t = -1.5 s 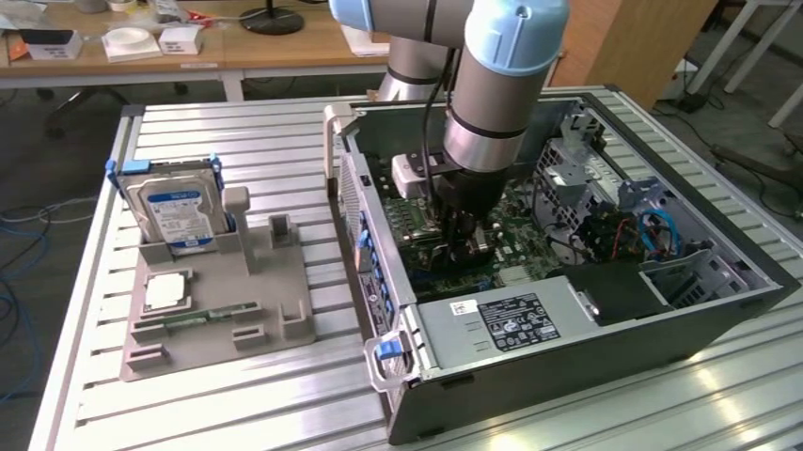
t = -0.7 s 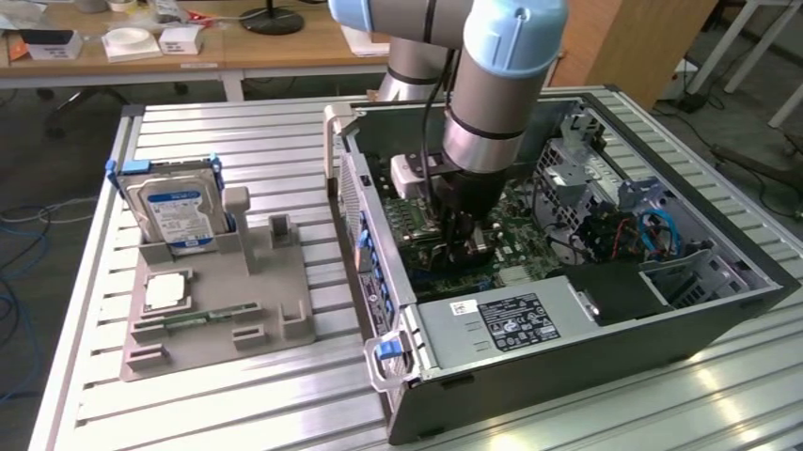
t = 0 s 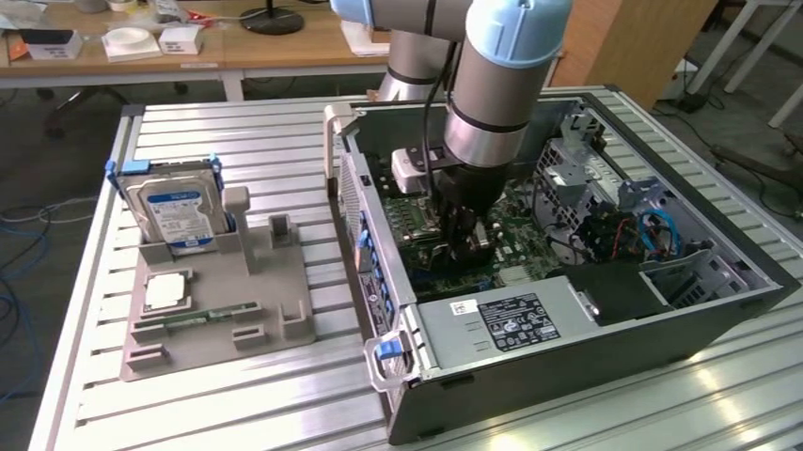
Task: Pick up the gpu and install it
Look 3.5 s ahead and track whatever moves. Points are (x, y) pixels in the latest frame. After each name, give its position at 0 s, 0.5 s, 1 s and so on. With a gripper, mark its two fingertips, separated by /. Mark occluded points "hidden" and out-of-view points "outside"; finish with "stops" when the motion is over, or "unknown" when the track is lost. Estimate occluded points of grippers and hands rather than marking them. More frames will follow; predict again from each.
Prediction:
gripper: (445, 250)/(452, 264) (446, 245)/(453, 259) (448, 240)/(454, 254) (448, 238)/(455, 252) (449, 235)/(456, 249) (449, 234)/(456, 248) (452, 240)/(453, 241) (452, 240)/(452, 241)

